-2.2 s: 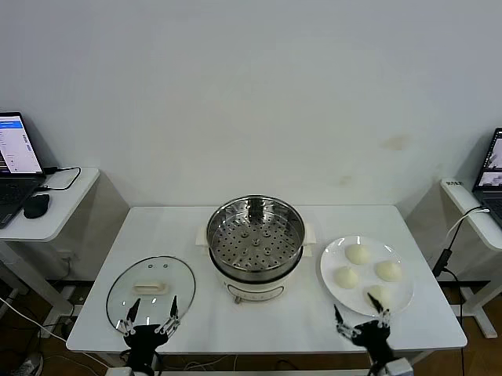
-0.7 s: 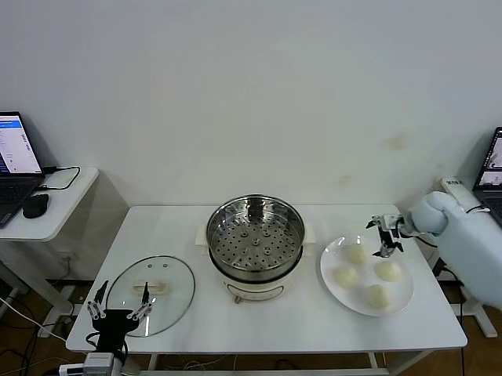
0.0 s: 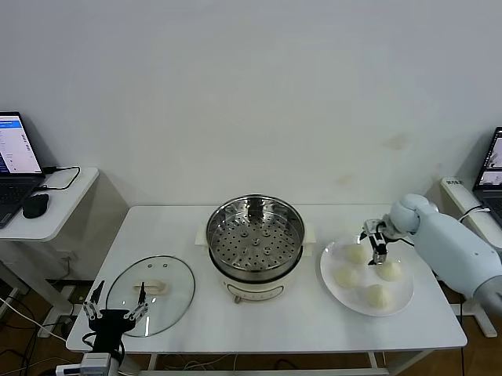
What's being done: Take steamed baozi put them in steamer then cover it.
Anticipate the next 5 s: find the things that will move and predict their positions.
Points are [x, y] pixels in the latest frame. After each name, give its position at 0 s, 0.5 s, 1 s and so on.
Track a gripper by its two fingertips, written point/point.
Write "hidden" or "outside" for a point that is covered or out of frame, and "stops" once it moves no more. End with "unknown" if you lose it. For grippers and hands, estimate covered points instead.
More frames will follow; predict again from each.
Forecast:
white baozi: [358, 254] [356, 253] [358, 250] [348, 219] [303, 187] [258, 204] [255, 211] [252, 219] stops
robot's left gripper: [96, 272]/[137, 274] [97, 271]/[138, 273] [98, 269]/[138, 272] [104, 263]/[143, 266] [99, 259]/[139, 262] [93, 259]/[134, 260] [95, 260]/[136, 261] [93, 257]/[134, 259] [93, 252]/[135, 254] [90, 252]/[132, 254] [85, 256]/[128, 257]
robot's right gripper: [355, 233]/[363, 257] [353, 237]/[358, 254] [353, 230]/[358, 246] [336, 184]/[341, 201] [271, 173]/[280, 189] [243, 198]/[257, 209] [242, 207]/[258, 215] [241, 196]/[265, 210] [289, 185]/[307, 211] [345, 217]/[358, 246] [354, 242]/[365, 270]

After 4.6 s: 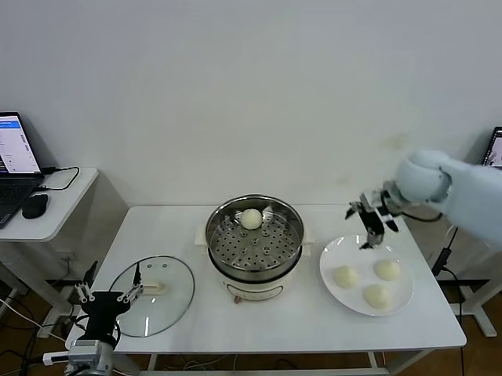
white baozi: [346, 277] [346, 277] [345, 276] [346, 275] [350, 266] [325, 225] [285, 214] [235, 223] [233, 232] [231, 239] [231, 239]
robot's right gripper: [350, 224]/[362, 253] [352, 246]/[363, 274] [339, 256]/[349, 283] [340, 260]/[347, 278] [349, 247]/[354, 262] [320, 198]/[324, 216] [254, 198]/[256, 215] [229, 215]/[230, 232] [228, 216]/[229, 242] [268, 199]/[275, 229] [341, 223]/[352, 254]

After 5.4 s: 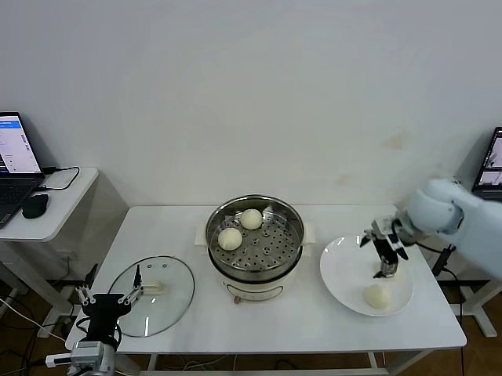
white baozi: [378, 296] [378, 296] [378, 296] [377, 294] [377, 269] [335, 245] [282, 223] [259, 239] [257, 253] stops
robot's left gripper: [90, 256]/[132, 257] [89, 259]/[131, 260] [89, 260]/[131, 261] [88, 260]/[130, 261] [89, 256]/[131, 257] [86, 254]/[129, 255] [80, 255]/[124, 255] [78, 256]/[122, 255] [81, 257]/[124, 256] [78, 251]/[122, 251] [86, 248]/[129, 249]
robot's right gripper: [362, 248]/[375, 278] [374, 267]/[387, 297] [375, 277]/[386, 304] [372, 279]/[380, 301] [373, 250]/[379, 271] [330, 188]/[336, 209] [265, 202]/[278, 222] [246, 232]/[266, 246] [244, 242]/[269, 254] [254, 211]/[279, 231] [326, 200]/[338, 228]

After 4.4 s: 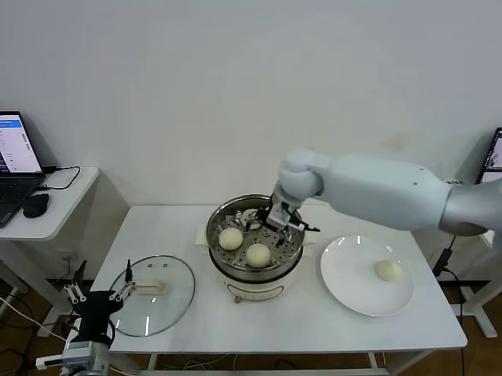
white baozi: [388, 270] [388, 270] [388, 270] [388, 270] [387, 269] [377, 255] [353, 219] [330, 203] [310, 215] [289, 227] [276, 235]
robot's left gripper: [78, 252]/[123, 252] [84, 248]/[127, 248] [90, 251]/[133, 252] [87, 253]/[130, 255] [86, 255]/[129, 256] [85, 254]/[128, 255] stops
robot's right gripper: [248, 221]/[275, 238] [309, 197]/[324, 224] [373, 222]/[382, 250] [391, 242]/[399, 269] [385, 250]/[392, 275] [384, 251]/[388, 268] [365, 212]/[369, 230] [305, 178]/[306, 198] [275, 199]/[275, 218] [276, 215]/[276, 234] [276, 208]/[276, 235]

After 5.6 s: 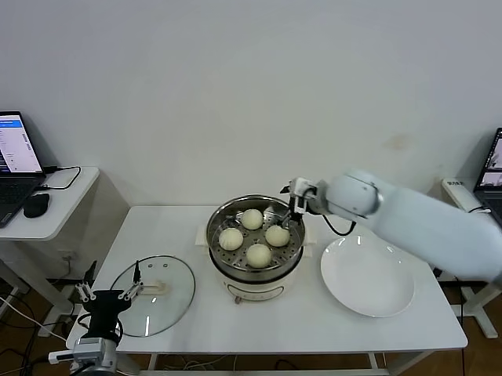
glass lid with cream handle: [151, 296] [151, 296] [151, 296] [151, 296] [151, 296] [150, 296] [149, 294] [146, 288] [135, 280] [146, 263] [169, 243]
robot's left gripper: [89, 252]/[131, 253] [93, 255]/[134, 256] [92, 257]/[128, 266] [119, 270]/[132, 288] [133, 268]/[139, 287] [141, 259]/[145, 277] [142, 251]/[145, 266] [143, 254]/[144, 259] [132, 248]/[133, 250] [126, 229]/[127, 231] [158, 208]/[159, 210]
robot's right gripper: [277, 185]/[270, 215] [293, 178]/[271, 202] [362, 216]/[330, 227] [431, 254]/[392, 254] [461, 278]/[419, 273] [460, 291]/[418, 286] [454, 294]/[412, 289] [450, 295]/[409, 290] [442, 293]/[401, 289] [429, 292]/[390, 290] [415, 288]/[376, 287]

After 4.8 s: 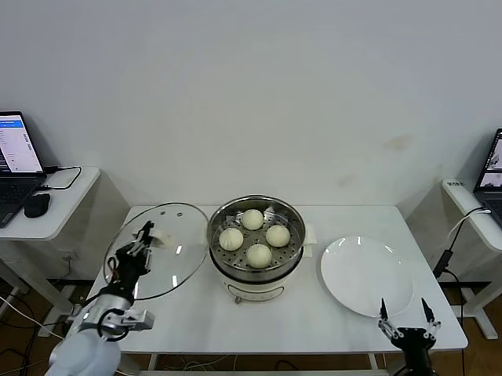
glass lid with cream handle: [156, 251] [194, 228] [215, 218] [229, 218] [239, 225] [248, 230] [253, 231] stops
robot's left gripper: [144, 214]/[146, 216] [183, 193]/[184, 195] [205, 182]/[206, 183] [222, 180]/[222, 182] [234, 189]/[234, 191] [243, 195]/[243, 197] [248, 196]/[248, 198] [252, 198]/[252, 200] [254, 198]/[254, 200] [255, 200]/[255, 202] [255, 195]/[258, 211]
robot's right gripper: [420, 290]/[381, 289] [407, 285]/[369, 285] [391, 287]/[355, 288] [384, 289]/[349, 291] [378, 290]/[344, 293] [375, 291]/[341, 294] [372, 292]/[338, 296] [369, 293]/[336, 297] [366, 294]/[333, 298] stops

